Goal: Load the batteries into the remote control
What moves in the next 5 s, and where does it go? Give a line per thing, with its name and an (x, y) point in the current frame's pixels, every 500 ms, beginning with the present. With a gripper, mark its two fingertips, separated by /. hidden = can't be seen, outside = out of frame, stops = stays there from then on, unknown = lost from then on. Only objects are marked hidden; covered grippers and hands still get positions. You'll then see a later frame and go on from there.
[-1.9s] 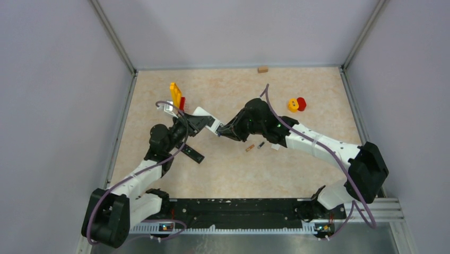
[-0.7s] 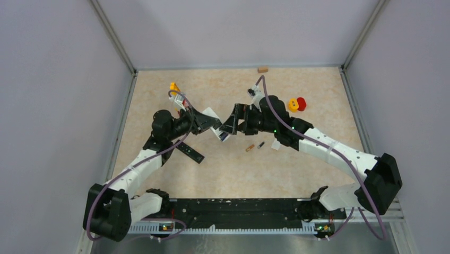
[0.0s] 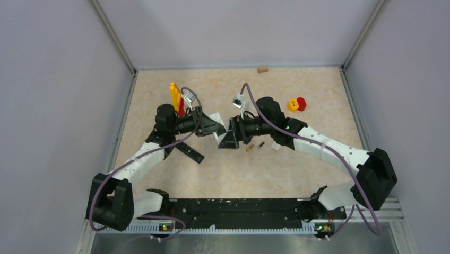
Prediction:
white remote with red face: (220, 129) (220, 130) (220, 131) (218, 130) (208, 125) (205, 128) (205, 129) (205, 129) (205, 129) (207, 126) (213, 128)
robot's left gripper: (223, 128)/(224, 127) (223, 128)/(224, 127) (224, 128)/(224, 127) (222, 127)/(223, 126) (210, 122)/(210, 121) (206, 125)/(207, 124) (206, 126)/(207, 125) (206, 126)/(207, 125) (206, 126)/(207, 125) (208, 123)/(209, 122) (216, 128)/(217, 127)
robot's right gripper: (219, 146)/(227, 140) (219, 146)/(226, 142) (221, 145)/(225, 143) (221, 144)/(230, 139) (249, 134)/(264, 127) (271, 151)/(282, 138) (273, 152)/(281, 139) (274, 152)/(281, 140) (275, 150)/(280, 141) (270, 143)/(274, 135) (241, 148)/(244, 138)

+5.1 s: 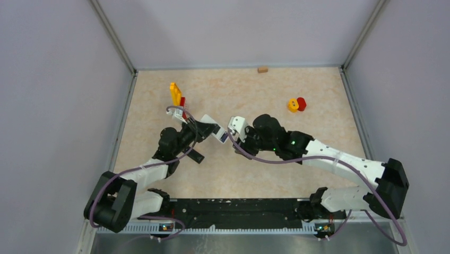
robot's right gripper: (236, 150)/(240, 140) (226, 145)/(231, 136) (224, 144)/(230, 136) (224, 145)/(230, 136) (223, 144)/(229, 135) (222, 144)/(227, 135) (220, 144)/(226, 136) (219, 143)/(225, 135) (219, 144)/(226, 136) (219, 146)/(226, 137) (216, 144)/(225, 133)

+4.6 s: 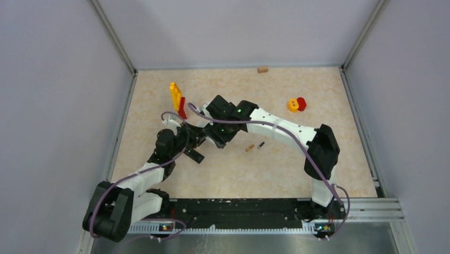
white remote with red face: (208, 133) (211, 132) (213, 131) (214, 130) (214, 129) (212, 125) (210, 121) (208, 117) (207, 113) (211, 114) (217, 124)
white battery cover: hidden (219, 139) (220, 138) (221, 138) (222, 135) (221, 131) (220, 126) (218, 122) (216, 118) (220, 122) (222, 135)
robot's left gripper: (213, 131)/(213, 129) (214, 128)/(214, 126) (214, 128)/(215, 126) (215, 126)/(215, 124) (214, 126)/(214, 124) (212, 121)/(212, 119) (211, 117)/(211, 115) (211, 113)/(211, 111) (208, 107)/(207, 105) (213, 108)/(212, 107) (221, 121)/(221, 120)
robot's right gripper: (219, 145)/(226, 137) (214, 143)/(223, 132) (212, 143)/(225, 130) (219, 133)/(234, 126) (225, 126)/(237, 128) (226, 119)/(233, 125) (224, 123)/(228, 127) (221, 121)/(222, 122) (215, 113)/(217, 114) (218, 114)/(222, 115) (222, 137)/(229, 126)

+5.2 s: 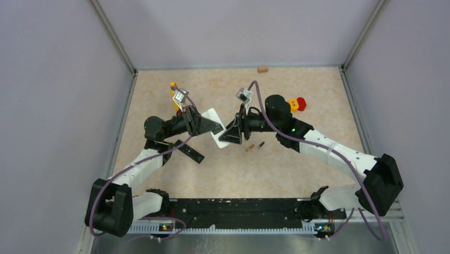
white remote with red face: (216, 128) (217, 124) hidden hidden hidden (276, 116) stops
robot's left gripper: (221, 124)/(220, 124) (216, 120)/(218, 122) (182, 129)/(196, 120) (172, 138)/(188, 127) (169, 137)/(185, 126) (154, 137)/(169, 123) (142, 141)/(156, 125) (138, 144)/(151, 127) (163, 144)/(176, 132) (186, 147)/(198, 136) (191, 141)/(192, 140)
robot's right gripper: (219, 137)/(223, 130) (221, 131)/(222, 130) (272, 121)/(275, 121) (281, 118)/(284, 117) (262, 124)/(274, 119) (207, 156)/(218, 145) (193, 160)/(203, 148) (193, 160)/(197, 154) (203, 154)/(207, 152) (197, 152)/(199, 151) (197, 151)/(199, 150)

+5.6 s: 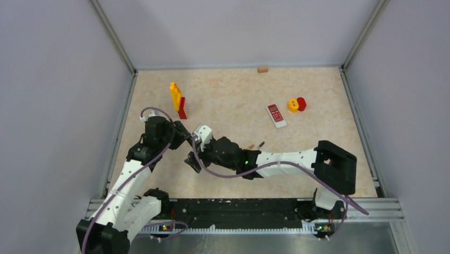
black remote: (193, 142) (194, 142) (195, 142) (200, 124) (197, 112) (193, 111) (192, 110) (193, 111) stops
robot's left gripper: (187, 135)/(188, 134) (188, 136)/(188, 135) (185, 137)/(189, 132) (179, 133)/(190, 120) (194, 117)/(199, 113) (194, 114)/(197, 110) (194, 108)/(195, 107) (195, 108)/(195, 107) (197, 111)/(197, 109) (199, 113)/(199, 111) (196, 110)/(196, 109)
robot's right gripper: (186, 158)/(196, 144) (195, 150)/(201, 142) (196, 144)/(197, 143) (207, 125)/(208, 123) (205, 123)/(206, 123) (206, 118)/(206, 119) (206, 120)/(206, 121) (201, 116)/(204, 119) (200, 117)/(200, 118) (204, 120)/(204, 121) (205, 120)/(208, 123)

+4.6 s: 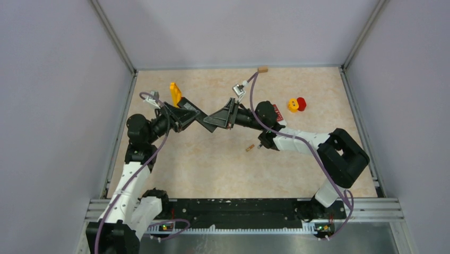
black remote: (197, 115) (193, 113) (192, 112) (192, 112) (191, 113) (189, 115) (183, 121) (184, 120) (191, 119) (194, 122) (197, 124)
black battery cover: (208, 123) (204, 121) (204, 120) (204, 119) (203, 120) (204, 122) (215, 135) (233, 156) (240, 163) stops
robot's left gripper: (199, 112)/(199, 110) (195, 110)/(196, 109) (193, 109)/(194, 108) (192, 109)/(193, 108) (193, 110)/(194, 109) (194, 112)/(194, 111) (183, 121)/(185, 119) (187, 119)/(188, 118) (192, 116)/(194, 116) (197, 117)/(198, 117) (200, 122)/(201, 123)
robot's right gripper: (204, 120)/(205, 121) (206, 120)/(208, 123) (208, 122)/(210, 124) (209, 122)/(210, 123) (209, 120)/(210, 122) (207, 120)/(207, 120) (218, 130)/(219, 130) (238, 158)/(238, 158) (246, 157)/(254, 162) (255, 142)/(261, 144) (245, 145)/(252, 147)

